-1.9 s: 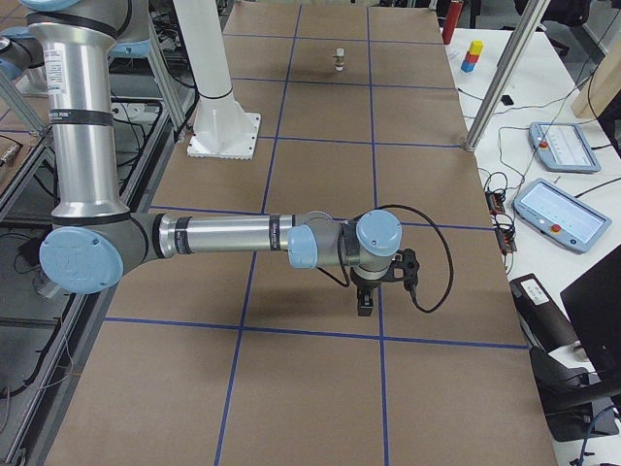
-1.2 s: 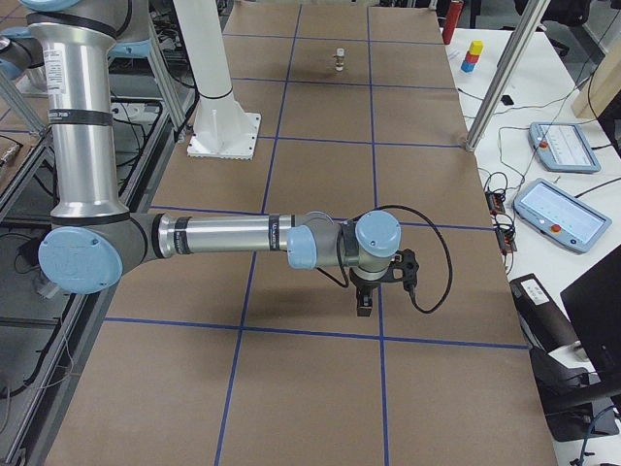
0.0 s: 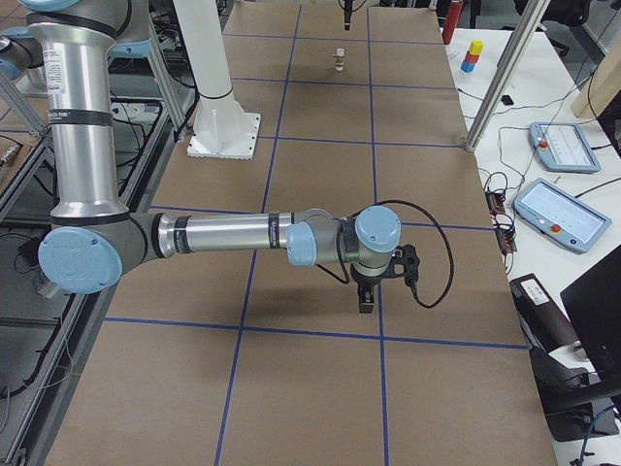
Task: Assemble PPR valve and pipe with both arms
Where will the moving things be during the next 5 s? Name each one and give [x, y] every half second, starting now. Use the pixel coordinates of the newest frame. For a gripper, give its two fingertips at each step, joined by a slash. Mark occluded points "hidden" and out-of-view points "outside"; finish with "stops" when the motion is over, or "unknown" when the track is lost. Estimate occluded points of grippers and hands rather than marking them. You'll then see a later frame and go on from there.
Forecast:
white and brass PPR valve: [340, 59] [340, 59] [340, 59] [340, 59] [340, 59] [340, 59] [340, 59] [348, 60] [355, 75] [358, 102] [360, 121]
robot's left gripper: [348, 19]/[347, 29] [338, 39]/[337, 50] [340, 45]/[339, 56] [341, 47]/[340, 57] [339, 51]/[337, 61] [338, 54]/[337, 61] [338, 55]/[337, 60] [344, 52]/[344, 58] [358, 64]/[358, 70] [356, 97]/[357, 103] [359, 118]/[361, 125]

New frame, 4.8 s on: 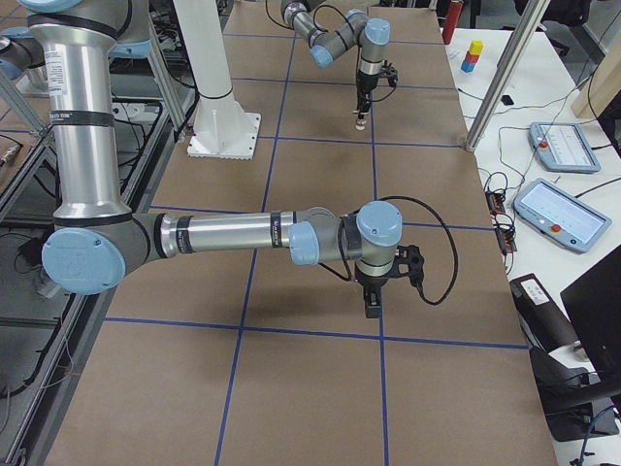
white and brass PPR valve: [361, 118] [358, 124] [356, 130] [354, 132] stops
robot's left gripper: [359, 113]/[361, 119] [356, 123]/[357, 130] [353, 125]/[354, 132] [352, 126]/[353, 133] [351, 127]/[352, 134] [351, 127]/[352, 135] [352, 120]/[353, 134] [358, 91]/[360, 102] [365, 66]/[365, 76] stops
robot's right gripper: [367, 279]/[370, 312] [367, 278]/[369, 311] [368, 272]/[369, 305] [369, 269]/[370, 302] [370, 269]/[371, 302] [370, 269]/[372, 302] [371, 269]/[372, 302] [369, 270]/[371, 302] [361, 262]/[363, 292] [358, 259]/[361, 285] [359, 257]/[362, 282]

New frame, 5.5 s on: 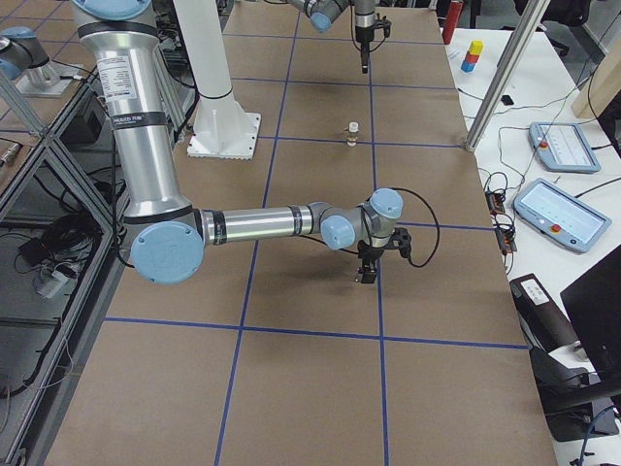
small metal pipe fitting: [361, 279] [361, 279] [361, 279] [363, 277] [366, 272] [386, 241] [395, 191] [383, 141] [371, 107] [364, 114] [358, 118]
robot's right gripper: [361, 258]/[364, 282] [359, 265]/[362, 284] [359, 270]/[360, 283] [358, 271]/[360, 282] [360, 270]/[361, 278] [384, 242]/[385, 250] [404, 179]/[405, 185] [392, 119]/[390, 123] [369, 103]/[367, 107] [361, 111]/[359, 115] [360, 115]/[358, 119]

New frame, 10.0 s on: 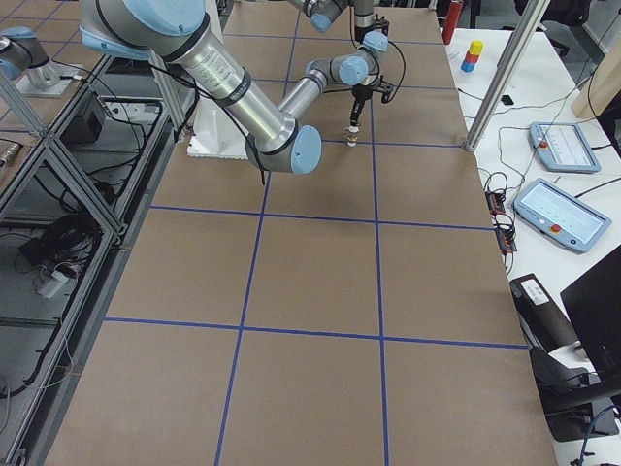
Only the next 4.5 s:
robot's left gripper: [364, 60]/[363, 71] [364, 60]/[363, 71] [365, 55]/[363, 65] [371, 26]/[365, 36] outside/[359, 8] outside/[353, 5] outside/[347, 2] stops
robot's right gripper: [355, 120]/[352, 126] [357, 114]/[351, 127] [363, 106]/[359, 120] [373, 156]/[378, 174] [373, 251]/[384, 280] [355, 309]/[366, 342] [352, 316]/[358, 351] [356, 296]/[357, 331] [357, 291]/[359, 325] [357, 291]/[359, 325]

